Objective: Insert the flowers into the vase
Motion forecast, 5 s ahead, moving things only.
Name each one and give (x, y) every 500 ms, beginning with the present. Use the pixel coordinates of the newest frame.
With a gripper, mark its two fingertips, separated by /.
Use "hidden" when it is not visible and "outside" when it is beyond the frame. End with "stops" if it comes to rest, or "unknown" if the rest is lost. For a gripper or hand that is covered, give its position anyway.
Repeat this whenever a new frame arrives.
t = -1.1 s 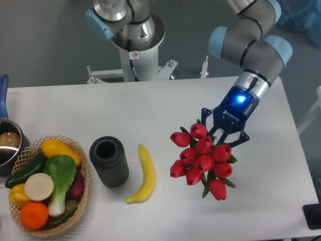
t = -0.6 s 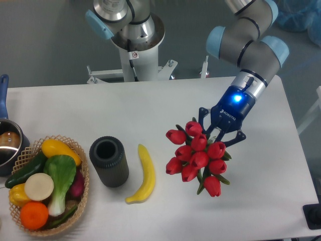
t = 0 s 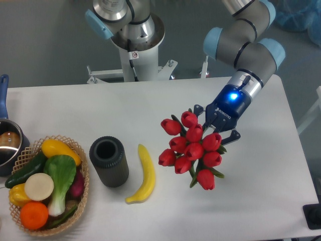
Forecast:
red tulip bouquet: (193, 148) (167, 135) (131, 114) (101, 94) (80, 92) (77, 100) (82, 111) (89, 123) (94, 130) (96, 136) (97, 140)
gripper: (199, 154)/(190, 147) (174, 152)/(166, 144) (137, 139)/(130, 131) (109, 125)/(103, 116) (93, 127)/(87, 117) (88, 132)/(82, 122) (92, 139)/(87, 130) (97, 147)/(92, 138) (101, 151)/(96, 142) (103, 153)/(97, 143) (103, 154)/(97, 144)

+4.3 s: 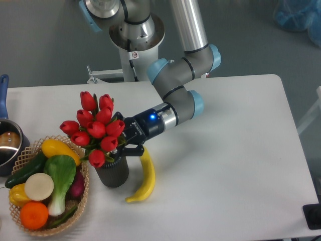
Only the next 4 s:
red tulip bouquet: (96, 134) (97, 139) (98, 144) (99, 147) stops
gripper: (103, 153)/(97, 143) (103, 154)/(97, 144) (105, 155)/(97, 143) (110, 158)/(96, 138) (115, 160)/(98, 135) (123, 154)/(105, 130) (168, 150)/(146, 130) (226, 132)/(198, 118) (248, 110)/(221, 100)

